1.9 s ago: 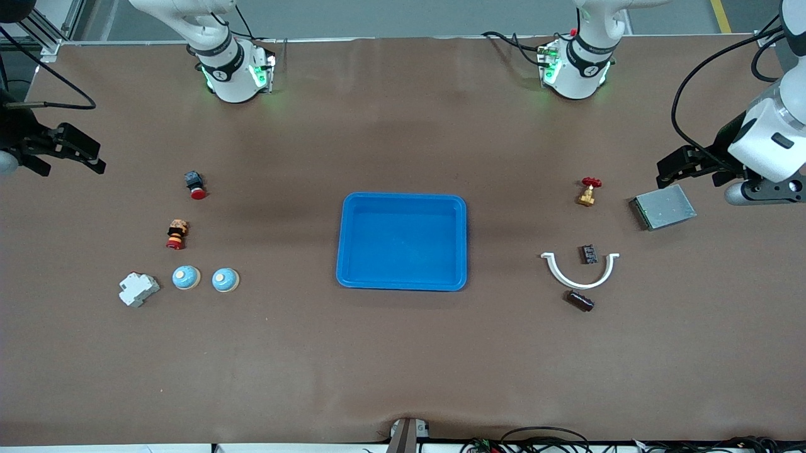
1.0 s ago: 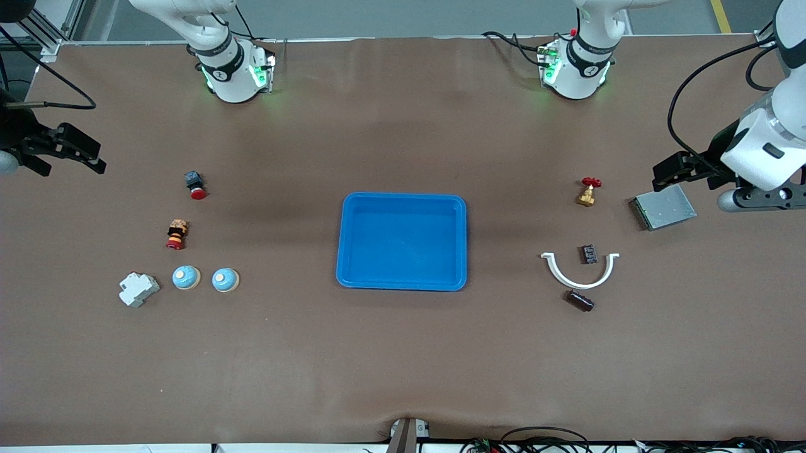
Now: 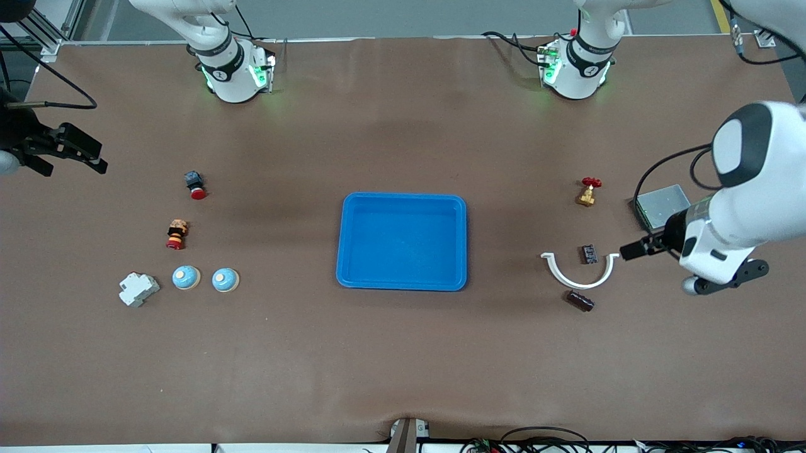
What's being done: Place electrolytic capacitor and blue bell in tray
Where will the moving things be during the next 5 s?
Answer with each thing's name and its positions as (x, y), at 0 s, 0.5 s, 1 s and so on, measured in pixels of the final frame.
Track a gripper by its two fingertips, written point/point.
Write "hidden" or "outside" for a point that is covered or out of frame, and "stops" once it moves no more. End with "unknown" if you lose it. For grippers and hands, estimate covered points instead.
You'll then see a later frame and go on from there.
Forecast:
long black electrolytic capacitor: (581, 301) (581, 301) (581, 301) (581, 301) (581, 301) (581, 301) (581, 301) (578, 303) (569, 295) (563, 291) hidden
robot's left gripper: (624, 254)/(663, 241) (589, 296)/(618, 274) (573, 310)/(599, 289) (566, 322)/(590, 301) (569, 324)/(592, 301) (570, 322)/(591, 297) (565, 320)/(583, 296) (570, 313)/(577, 304) (573, 309)/(580, 299) (524, 279)/(531, 269) (445, 241)/(452, 230)
robot's right gripper: (54, 172)/(104, 170) (56, 172)/(105, 169) (56, 172)/(106, 169) (60, 172)/(109, 169) (94, 194)/(138, 192) (125, 205)/(165, 203) (165, 221)/(199, 220) (179, 237)/(210, 238) (187, 251)/(217, 251) (173, 268)/(204, 269) (174, 277)/(206, 277)

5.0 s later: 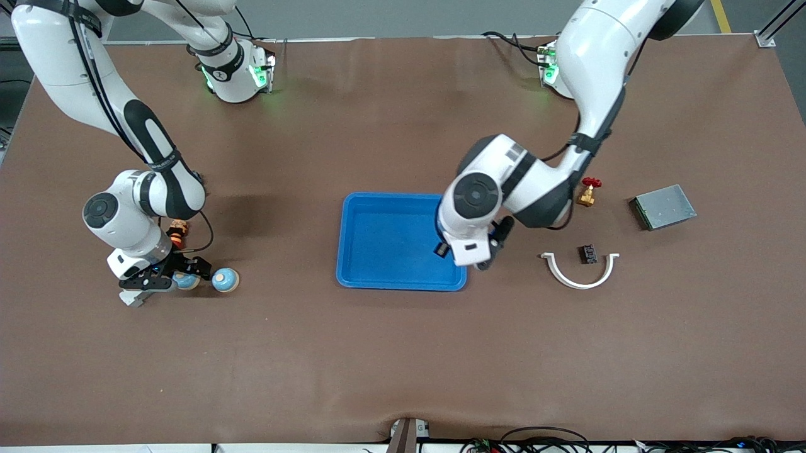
light blue bell: (186, 277) (187, 277) (199, 261) (255, 246) (330, 220) (361, 212) (365, 219) (369, 227) (371, 234) stops
robot's left gripper: (445, 241)/(452, 230) (432, 241)/(438, 231) (434, 240)/(440, 230) (434, 237)/(440, 227) (439, 233)/(446, 224) (439, 236)/(448, 223) (430, 238)/(450, 213) (449, 239)/(472, 214) (480, 239)/(510, 219) (525, 236)/(561, 222) (572, 242)/(610, 236)
robot's right gripper: (174, 277)/(206, 277) (175, 276)/(198, 275) (189, 258)/(211, 259) (252, 240)/(276, 246) (322, 212)/(346, 219) (361, 202)/(384, 210) (369, 213)/(391, 219) (366, 225)/(388, 232) (361, 232)/(383, 238) stops

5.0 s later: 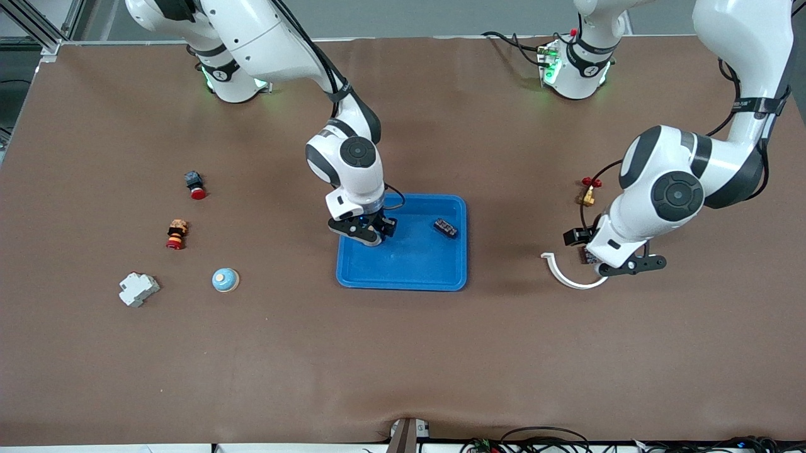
light blue bell: (225, 279) (225, 279) (225, 279) (225, 279) (225, 279) (225, 279) (224, 279) (223, 279) (247, 274) (288, 266) (330, 258)
short black electrolytic capacitor: (588, 254) (588, 254) (588, 254) (588, 254) (588, 254) (588, 254) (588, 254) (588, 254) (587, 255) (578, 260) (569, 265)
robot's left gripper: (572, 242)/(610, 236) (587, 252)/(623, 249) (581, 254)/(615, 251) (573, 254)/(605, 250) (573, 253)/(605, 249) (568, 252)/(599, 246) (570, 253)/(600, 247) (579, 252)/(590, 250) (579, 253)/(591, 251) (583, 261)/(595, 258) (564, 268)/(575, 263)
robot's right gripper: (361, 229)/(383, 237) (358, 227)/(388, 238) (322, 237)/(357, 239) (271, 258)/(305, 254) (218, 277)/(252, 268) (197, 288)/(231, 278) (201, 289)/(233, 280) (209, 288)/(233, 281) (232, 280)/(254, 276) (289, 260)/(311, 260) (324, 254)/(346, 257)

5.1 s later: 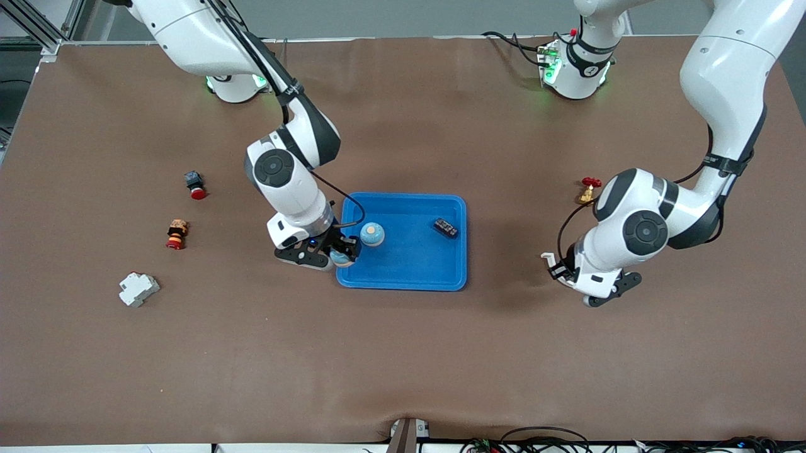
light blue bell: (341, 255) (368, 254) (370, 257) (365, 263) stops
short black electrolytic capacitor: (567, 267) hidden hidden hidden hidden hidden hidden hidden hidden (442, 263) (442, 263)
robot's left gripper: (555, 270)/(566, 264) (523, 268)/(533, 260) (479, 262)/(488, 254) (457, 259)/(466, 251) (446, 263)/(454, 255) (437, 267)/(445, 258) (427, 262)/(435, 253) (432, 265)/(440, 256) (428, 269)/(443, 251) (434, 270)/(456, 245) (473, 265)/(502, 241)
robot's right gripper: (331, 253)/(353, 258) (357, 252)/(377, 259) (360, 254)/(380, 261) (353, 261)/(373, 268) (355, 264)/(375, 271) (350, 264)/(378, 274) (346, 250)/(377, 261) (280, 233)/(319, 237) (204, 209)/(247, 209) (96, 199)/(142, 199) (65, 167)/(112, 167)

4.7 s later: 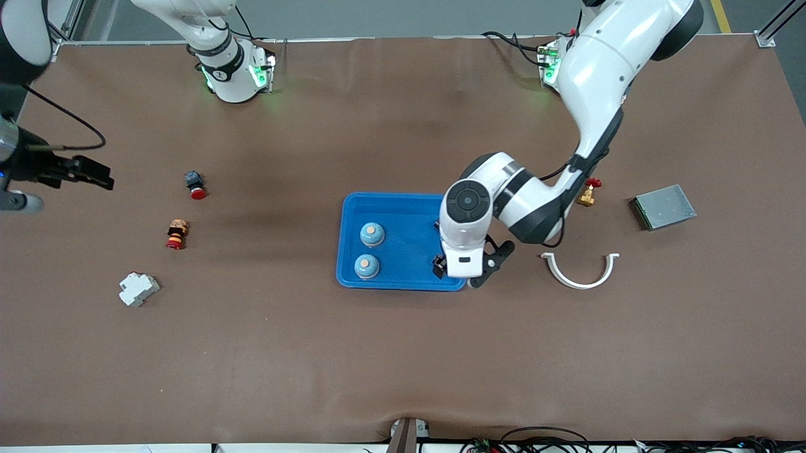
robot's left gripper: (446, 270)/(469, 245) (499, 258)/(532, 238) (572, 240)/(611, 229) (638, 221)/(678, 217) (652, 217)/(696, 213) (658, 215)/(702, 210) (665, 217)/(709, 211) (661, 213)/(706, 205) (660, 214)/(705, 207) (648, 234)/(694, 225) (641, 236)/(686, 225)
robot's right gripper: (64, 184)/(112, 185) (65, 167)/(110, 167) (83, 173)/(126, 173) (86, 177)/(128, 178) (78, 178)/(122, 179) (69, 178)/(116, 180) (63, 177)/(112, 179) (55, 171)/(106, 173) (46, 159)/(97, 161) (48, 159)/(99, 161) (54, 157)/(103, 160)

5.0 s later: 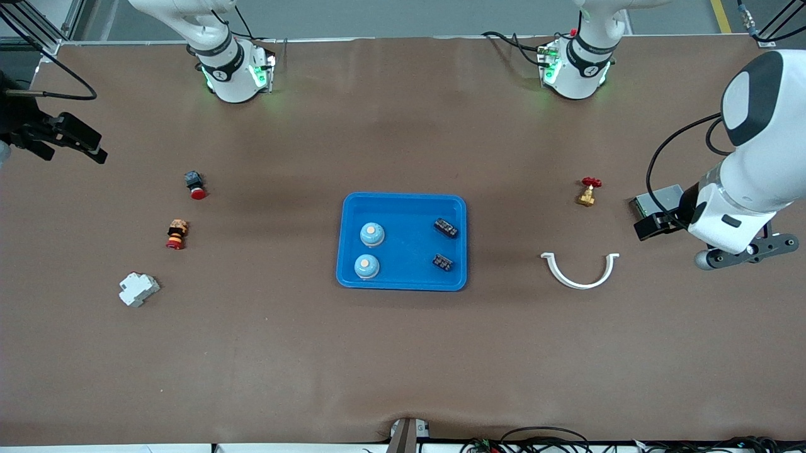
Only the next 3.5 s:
robot's left gripper: (641, 236)/(686, 225) (642, 236)/(687, 224) (644, 226)/(691, 215) (651, 197)/(699, 189) (661, 191)/(713, 189) stops
robot's right gripper: (54, 157)/(103, 160) (65, 149)/(112, 152) stops

